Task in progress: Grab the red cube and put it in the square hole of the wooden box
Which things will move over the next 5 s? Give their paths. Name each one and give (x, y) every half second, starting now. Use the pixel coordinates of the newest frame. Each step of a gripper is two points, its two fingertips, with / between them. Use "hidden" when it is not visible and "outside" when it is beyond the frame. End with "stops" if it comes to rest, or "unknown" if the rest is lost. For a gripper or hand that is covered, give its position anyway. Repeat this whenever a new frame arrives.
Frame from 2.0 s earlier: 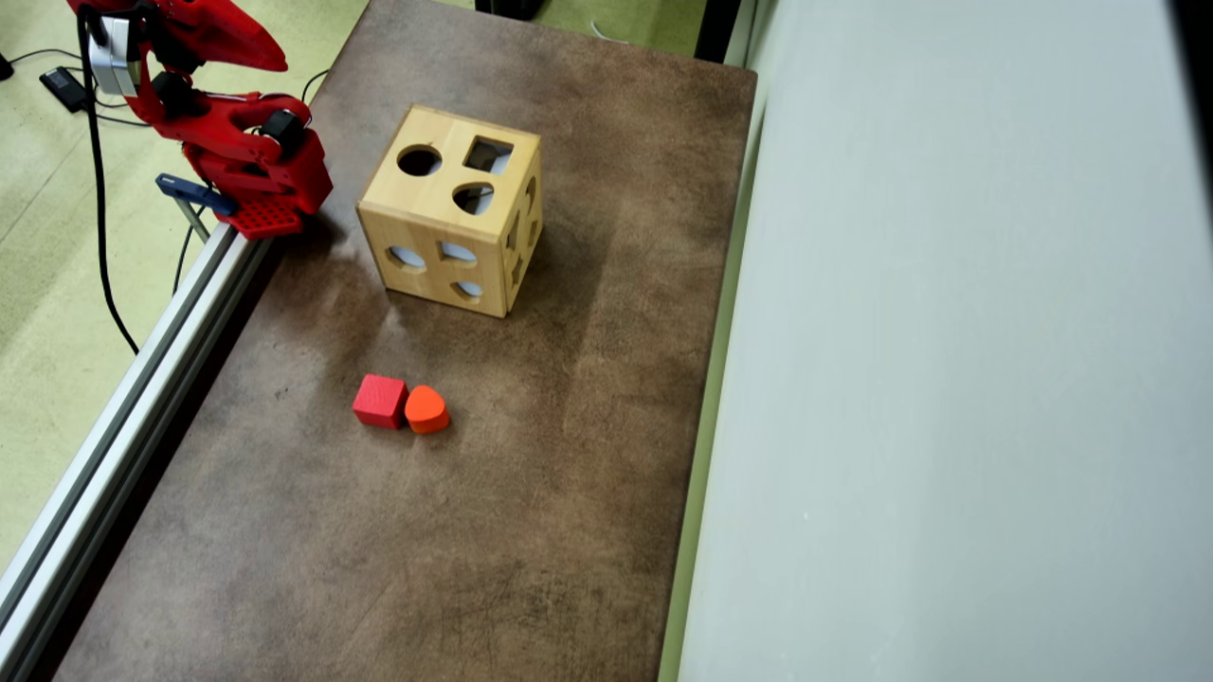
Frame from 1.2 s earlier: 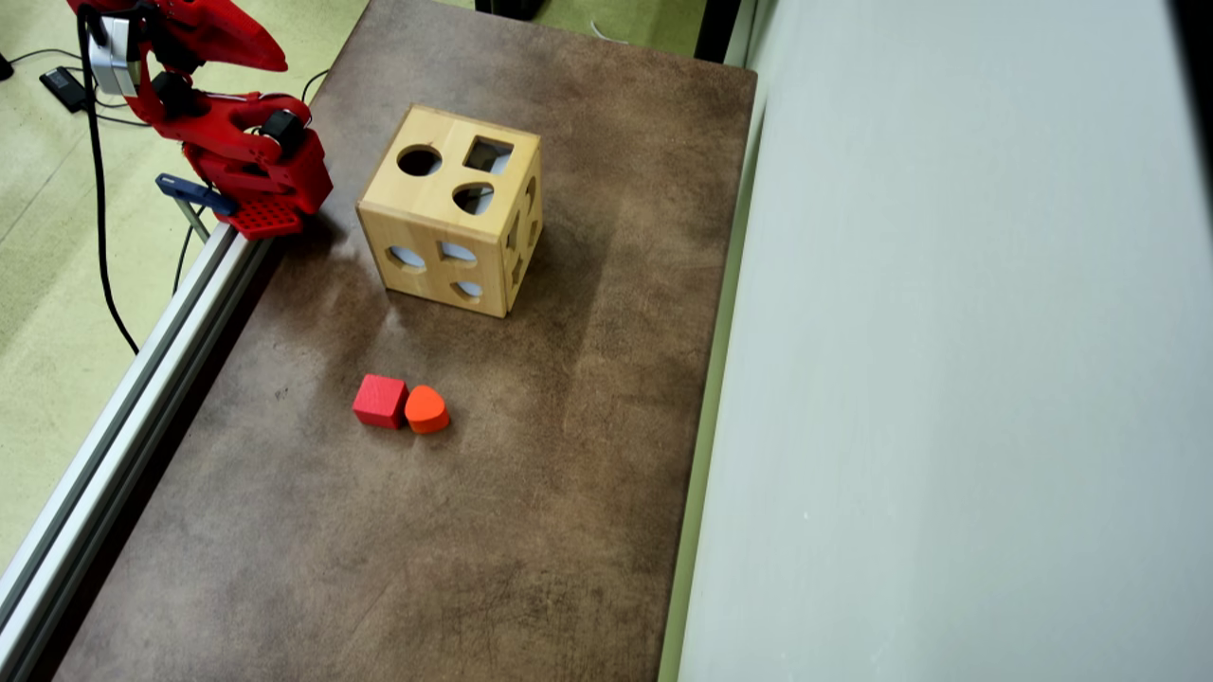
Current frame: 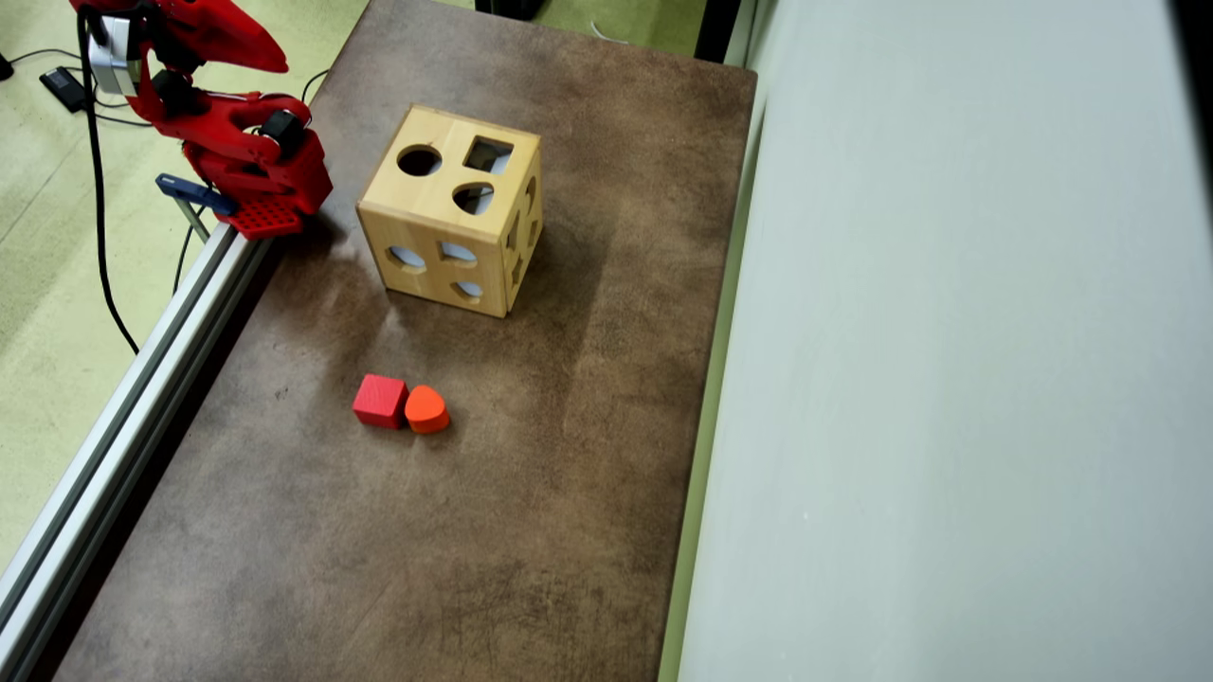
gripper: (298, 78)/(298, 76) (388, 172)/(389, 172) (400, 323)/(401, 325) (398, 333)/(399, 335) (389, 323)/(391, 325) (378, 335)/(398, 378) (372, 338)/(336, 403) (372, 342)/(338, 405) (388, 350)/(357, 413) stops

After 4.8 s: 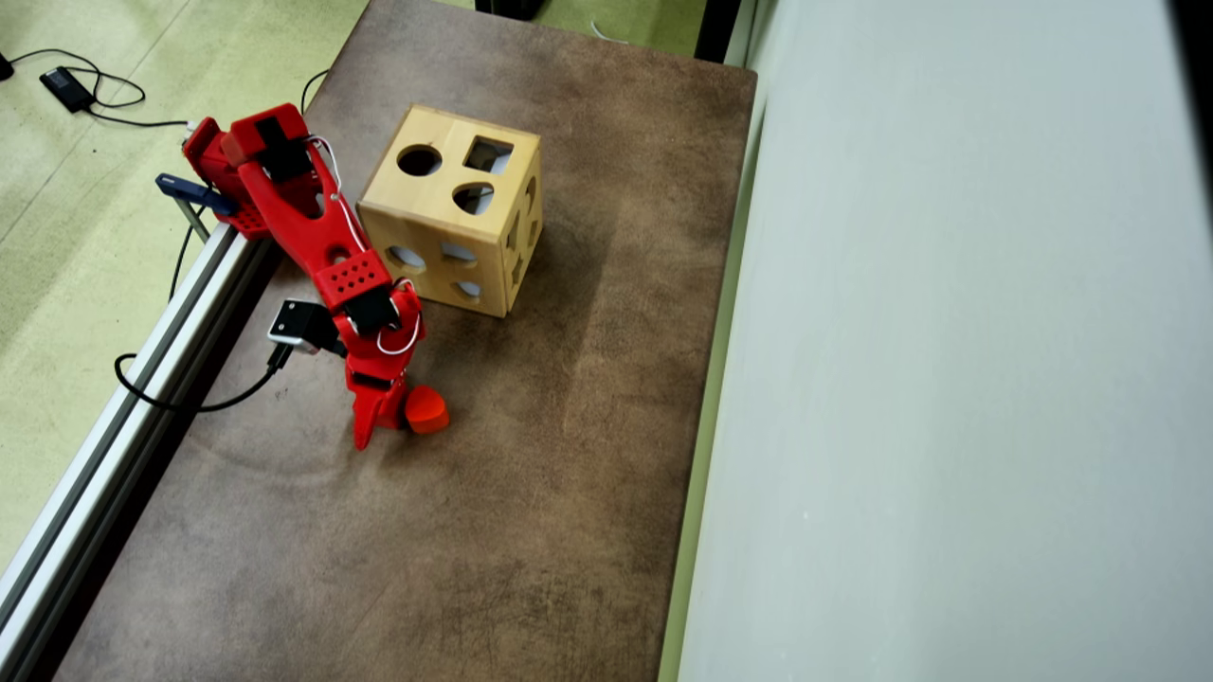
red cube: (381, 402) (381, 402) (381, 402) (381, 402) (381, 402) (381, 402) (381, 402) (379, 383) (372, 357) (356, 313) (430, 222)
gripper: (389, 356)/(359, 418) (389, 356)/(358, 419) (387, 365)/(354, 428) (393, 370)/(360, 433) (382, 348)/(352, 411) (383, 349)/(351, 412) (388, 359)/(362, 422) (388, 360)/(378, 383) (371, 324)/(361, 349) (358, 291)/(346, 316) (426, 218)/(431, 235)

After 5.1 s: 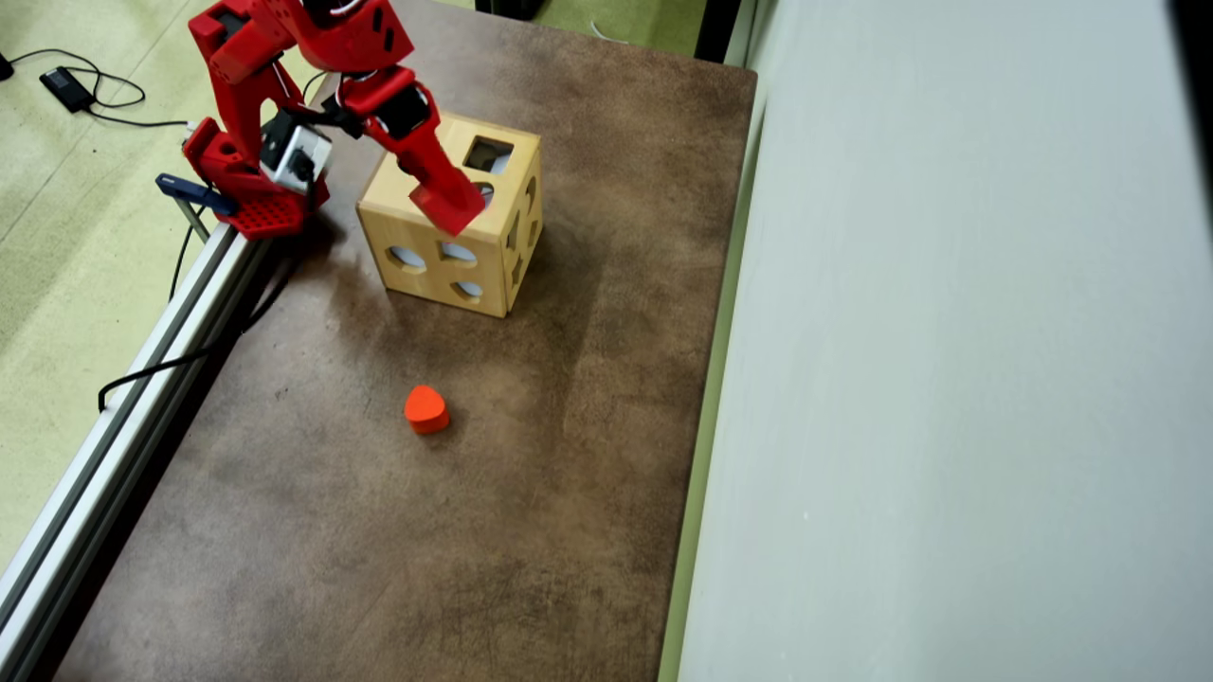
red cube: (449, 201) (486, 144) (503, 121) (495, 138) (496, 120) (481, 120) (479, 129) (480, 140) stops
gripper: (438, 203)/(451, 215) (458, 178)/(481, 180) (488, 121)/(515, 117) (475, 137)/(500, 143) (479, 115)/(504, 119) (459, 118)/(485, 123) (459, 120)/(485, 125) (459, 123)/(485, 128) (460, 140)/(485, 148) stops

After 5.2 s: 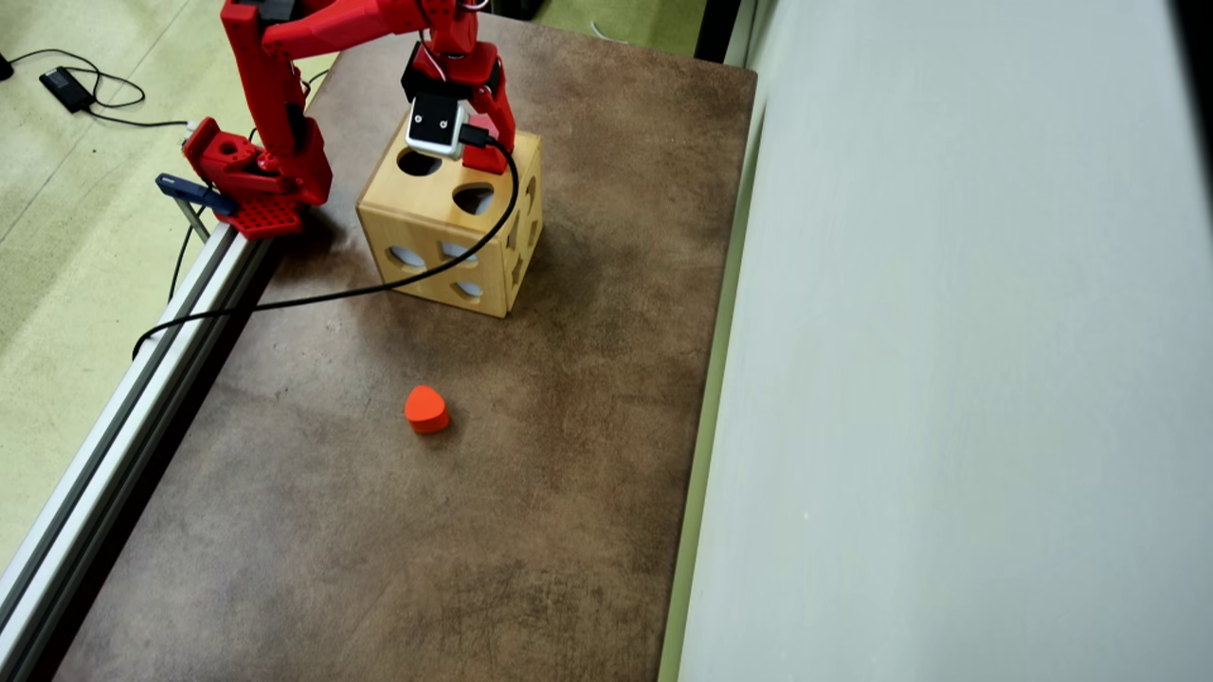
gripper: (463, 142)/(489, 149) (461, 164)/(487, 174) (462, 161)/(492, 171) (461, 155)/(503, 168) (405, 51)/(436, 35) (320, 27)/outside (290, 25)/outside (289, 66)/(285, 31) (298, 77)/(298, 50) (296, 76)/(296, 71) (295, 76)/(295, 76)

